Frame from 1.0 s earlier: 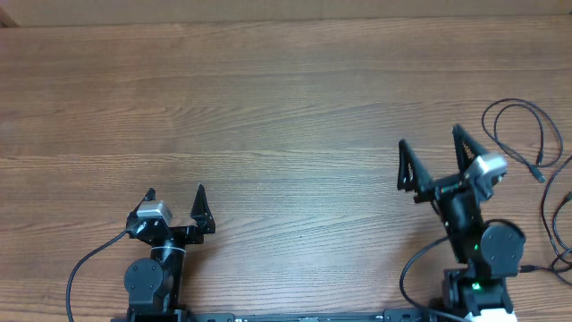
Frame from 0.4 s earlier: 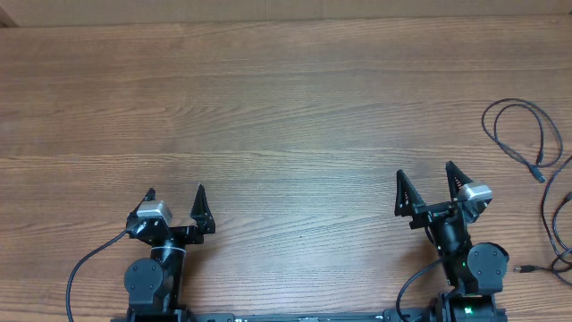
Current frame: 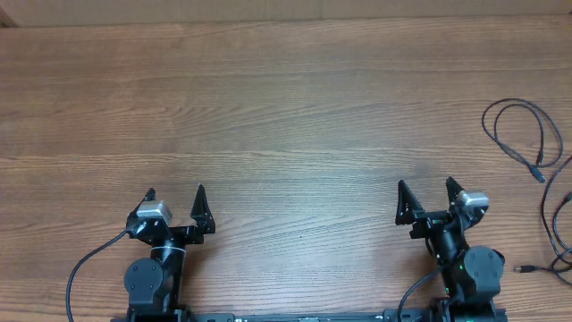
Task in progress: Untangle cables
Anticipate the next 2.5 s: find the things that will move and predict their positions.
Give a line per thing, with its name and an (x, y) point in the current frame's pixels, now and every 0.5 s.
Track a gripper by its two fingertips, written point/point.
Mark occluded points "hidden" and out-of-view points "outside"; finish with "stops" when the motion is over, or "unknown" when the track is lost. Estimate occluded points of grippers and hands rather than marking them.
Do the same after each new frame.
robot's right gripper: (402, 183)/(445, 179) (404, 183)/(453, 176) (405, 183)/(454, 175) (409, 182)/(459, 175) stops

